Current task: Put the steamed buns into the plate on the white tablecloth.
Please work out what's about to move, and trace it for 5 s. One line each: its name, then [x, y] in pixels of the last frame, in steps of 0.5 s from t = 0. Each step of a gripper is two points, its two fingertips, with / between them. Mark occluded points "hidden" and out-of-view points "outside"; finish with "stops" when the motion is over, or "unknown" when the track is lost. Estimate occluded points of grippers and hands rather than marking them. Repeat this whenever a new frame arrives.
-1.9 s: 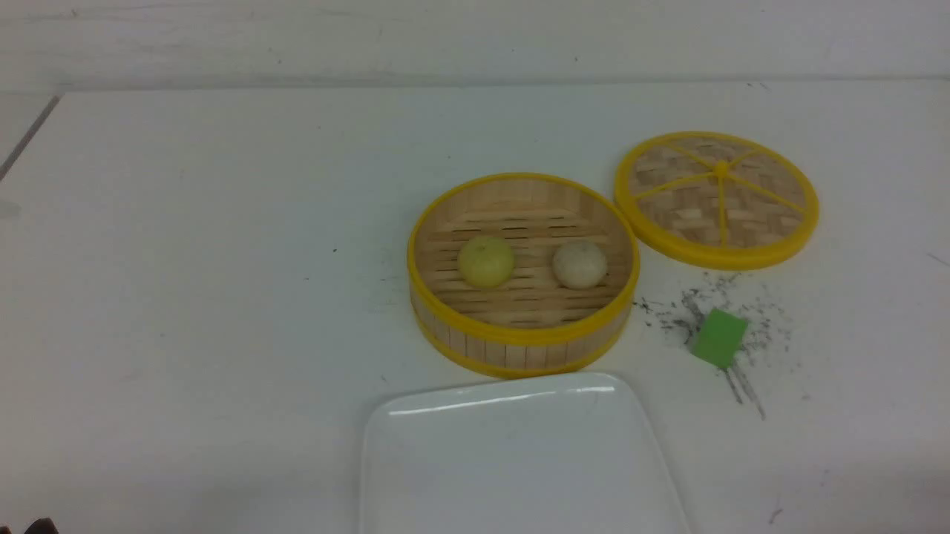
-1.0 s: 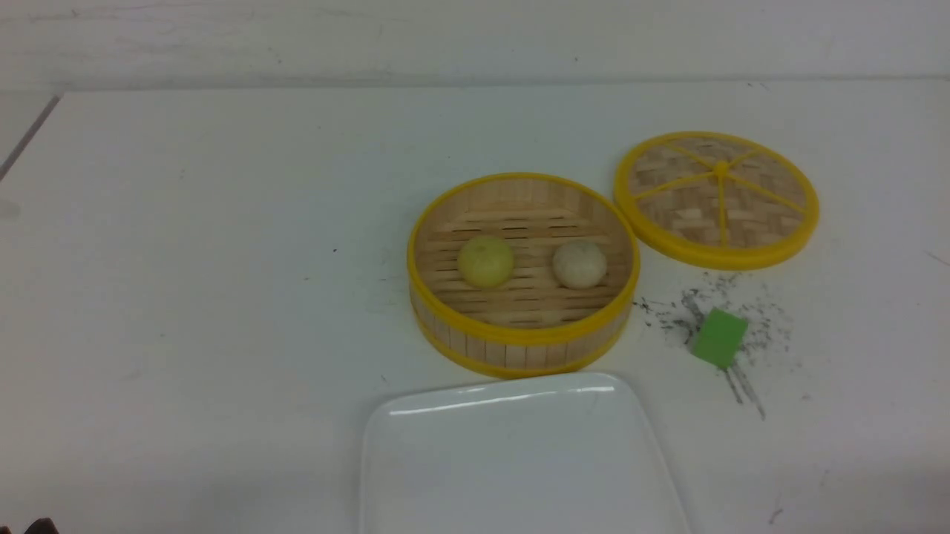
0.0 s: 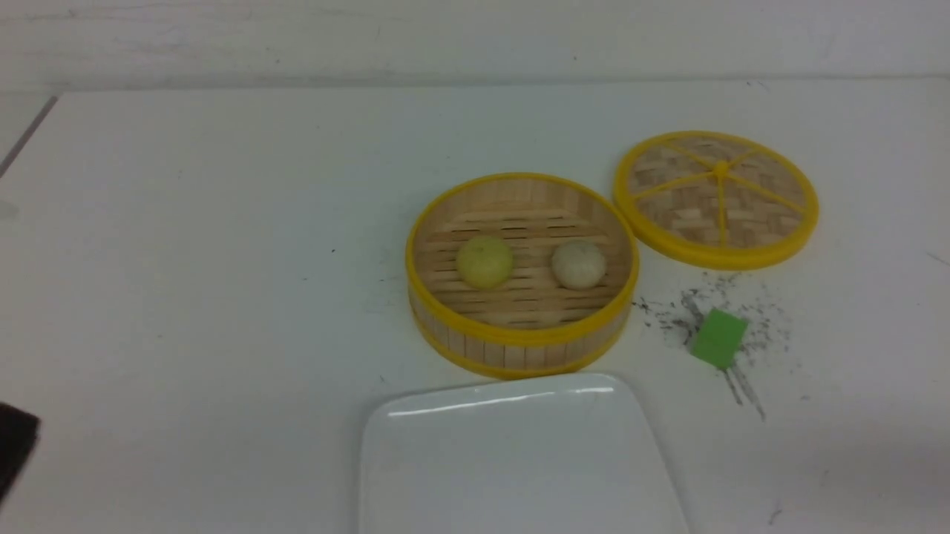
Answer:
white steamed bun: [579, 264] [579, 264] [579, 264] [580, 264] [593, 255] [636, 363] [608, 488] [607, 498] stops
robot's left gripper: [21, 440]/[22, 426] [137, 501]/[138, 501] [195, 501]/[197, 500] [185, 503]/[220, 487] [185, 494]/[219, 479] [186, 494]/[218, 479] [185, 484]/[217, 470] [174, 484]/[207, 471] [202, 452]/[205, 451] [339, 366]/[339, 366] [477, 262]/[502, 262]
robot's right gripper: outside outside [700, 329]/[717, 327] [575, 246]/[614, 236] [580, 249]/[584, 248] [653, 243]/[658, 242] [590, 483]/[608, 471] [717, 397]/[730, 387] outside outside outside

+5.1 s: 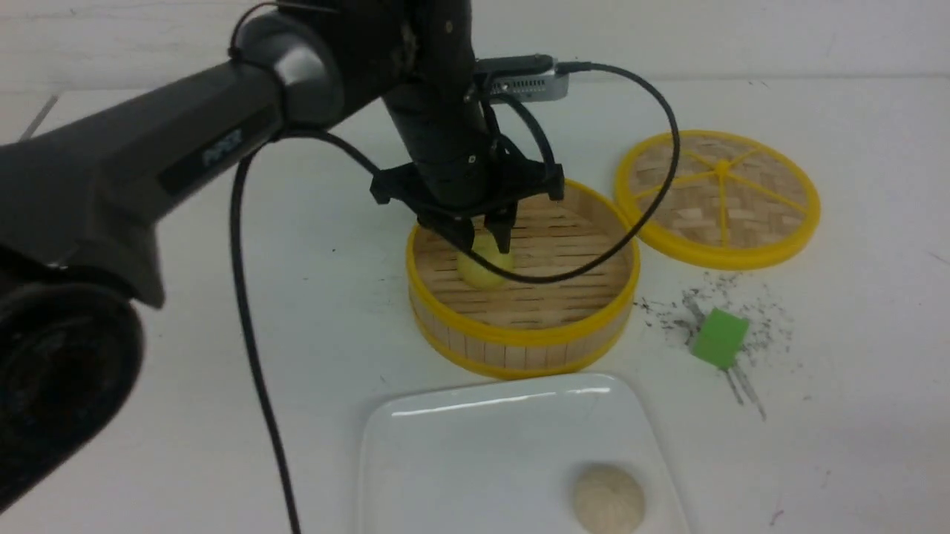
yellow steamed bun: [485, 261] [487, 263] [480, 212] [465, 125] [476, 328] [484, 491] stops
robot's left gripper: [477, 244]/[510, 244] [459, 250]/[499, 255] [492, 190]/[495, 190] [477, 166]/[481, 166] [483, 480]/[501, 484] [479, 426]/[538, 435] [511, 367]/[517, 368] [508, 367]/[509, 367] [508, 367]/[509, 367] stops

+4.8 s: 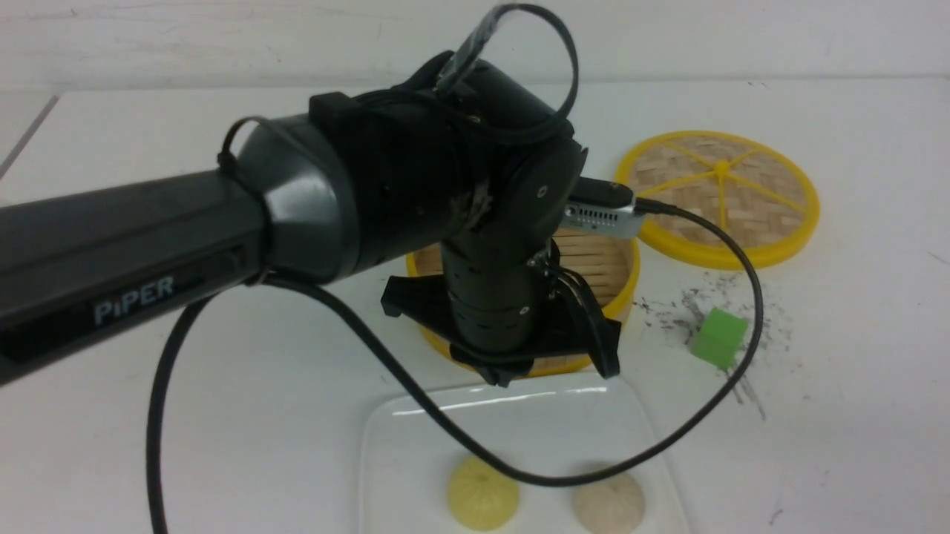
robot's left gripper: [503, 372]/[505, 372] [496, 367]/[500, 368] [491, 364]/[497, 366] [459, 364]/[466, 367] [424, 268]/[431, 272] [203, 126]/[215, 130] [101, 299]/[114, 301] [134, 420]/[135, 420] [235, 448]/[235, 449] [211, 471]/[214, 472] [115, 442]/[120, 444]

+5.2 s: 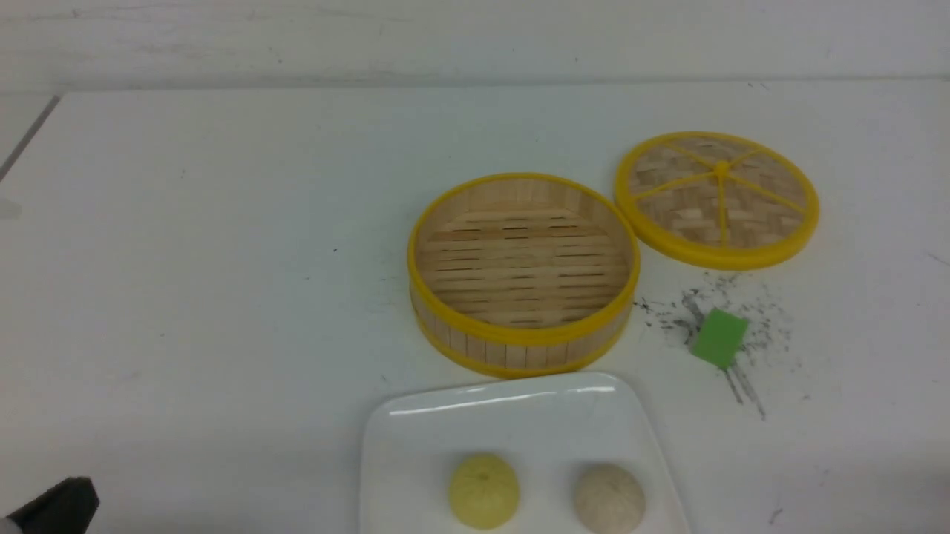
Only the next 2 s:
robot's left gripper: [78, 484]/[83, 484] outside outside stops

